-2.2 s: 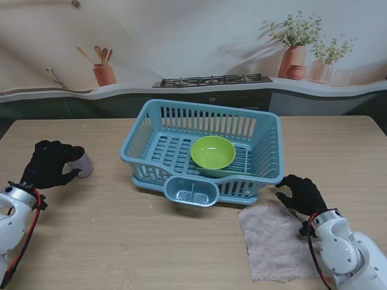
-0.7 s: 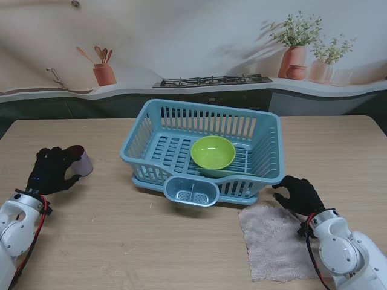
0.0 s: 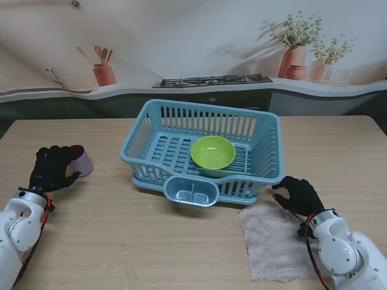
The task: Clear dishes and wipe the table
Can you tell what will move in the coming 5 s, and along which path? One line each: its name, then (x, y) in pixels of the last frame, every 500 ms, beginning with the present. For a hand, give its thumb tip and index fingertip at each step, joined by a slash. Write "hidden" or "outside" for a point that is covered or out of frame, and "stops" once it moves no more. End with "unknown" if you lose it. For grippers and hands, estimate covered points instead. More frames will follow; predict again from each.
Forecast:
purple cup: (79, 161) (79, 161) (78, 161) (76, 160) (73, 158) (74, 153) (79, 145) (86, 135) (96, 123) (117, 113) (142, 107)
left black-gloved robot hand: (80, 173)/(79, 155) (79, 172)/(77, 156) (78, 171)/(77, 158) (78, 169)/(77, 160) (77, 165)/(74, 156) (79, 158)/(75, 148) (83, 150)/(80, 139) (89, 140)/(87, 128) (97, 126)/(97, 115) (117, 116)/(119, 104) (142, 107)/(144, 95)

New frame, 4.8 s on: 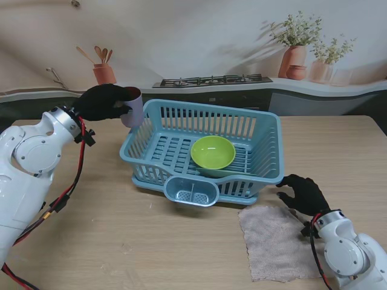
purple cup: (131, 108) (160, 107) (176, 111) (179, 118) (180, 121) (182, 124) (180, 126) (177, 132) (176, 137) stops
left black-gloved robot hand: (131, 109)/(133, 97) (161, 106)/(162, 94) (180, 111)/(181, 99) (182, 117)/(184, 105) (184, 121)/(185, 108) (185, 124)/(187, 112) (183, 126)/(187, 115) (180, 131)/(184, 120) (180, 135)/(184, 124) stops

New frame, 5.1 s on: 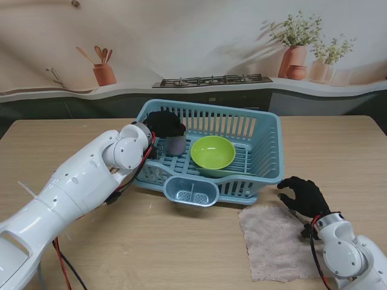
left black-gloved robot hand: (183, 133)/(183, 126) (186, 127)/(181, 123) (189, 121)/(184, 115) (170, 120)/(168, 115) (148, 127)/(147, 121) (131, 141)/(129, 134) (116, 156)/(114, 148) (103, 172)/(100, 162) (106, 180)/(102, 171) (109, 188)/(105, 181) (108, 190)/(104, 182)
right black-gloved robot hand: (278, 195)/(277, 187) (278, 195)/(277, 187) (278, 195)/(277, 187) (278, 195)/(277, 187) (276, 196)/(276, 187) (275, 197)/(275, 188) (274, 197)/(274, 189) (273, 198)/(273, 190) (274, 204)/(273, 193) (275, 209)/(273, 197) (278, 219)/(275, 206)

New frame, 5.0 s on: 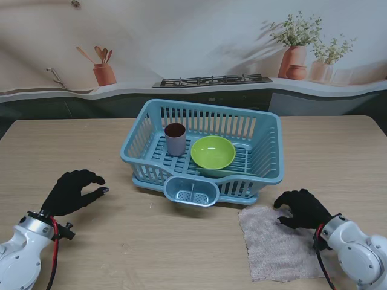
grey cloth: (284, 243) (284, 243) (283, 243) (281, 243) (282, 240) (295, 233) (302, 224) (302, 214) stops
right black-gloved robot hand: (278, 219)/(275, 206) (271, 236)/(262, 216) (272, 246)/(257, 220) (272, 237)/(254, 218) (276, 235)/(256, 214) (294, 226)/(278, 204) (301, 217)/(291, 197) (301, 206)/(293, 188) (300, 207)/(292, 189) (301, 210)/(292, 193) (301, 209)/(291, 192)

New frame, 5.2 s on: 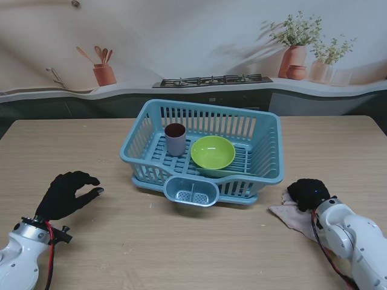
grey cloth: (303, 216) (299, 209) (302, 219) (301, 213) (299, 206) (298, 200) (310, 222) (310, 220) (302, 203) (307, 213) (304, 230)
left black-gloved robot hand: (103, 190)/(99, 183) (101, 191)/(97, 184) (99, 192)/(95, 185) (98, 194)/(95, 187) (98, 196)/(94, 189) (98, 198)/(94, 191) (97, 198)/(93, 191) stops
right black-gloved robot hand: (301, 209)/(290, 192) (297, 202)/(287, 186) (301, 213)/(290, 195) (299, 206)/(289, 189) (298, 199)/(288, 184) (296, 192)/(287, 178) (309, 216)/(297, 198) (308, 214)/(297, 197) (300, 196)/(290, 181) (305, 206)/(295, 191) (300, 222)/(288, 205)

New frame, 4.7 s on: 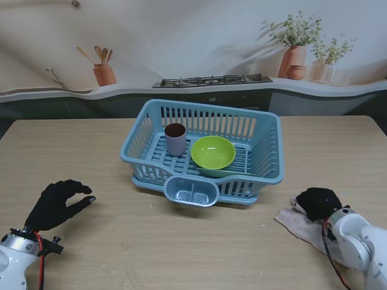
grey cloth: (312, 226) (297, 232) (288, 239) (296, 243) (289, 243) (277, 244) (290, 248) (304, 252) (264, 250) (270, 254) (298, 254)
left black-gloved robot hand: (95, 198)/(91, 192) (94, 199)/(90, 192) (94, 199)/(90, 192) (94, 199)/(90, 193) (93, 199)/(89, 192) (92, 199)/(88, 192) (92, 200)/(88, 192) (91, 201)/(87, 193) (88, 201)/(85, 194) (87, 202)/(83, 195) (87, 204)/(83, 196)
right black-gloved robot hand: (311, 219)/(299, 202) (292, 224)/(279, 208) (281, 229)/(267, 213) (292, 233)/(278, 217) (283, 234)/(268, 218) (270, 235)/(255, 219) (284, 239)/(269, 223) (299, 243)/(282, 227) (256, 240)/(240, 225) (264, 245)/(247, 229) (293, 245)/(275, 228)

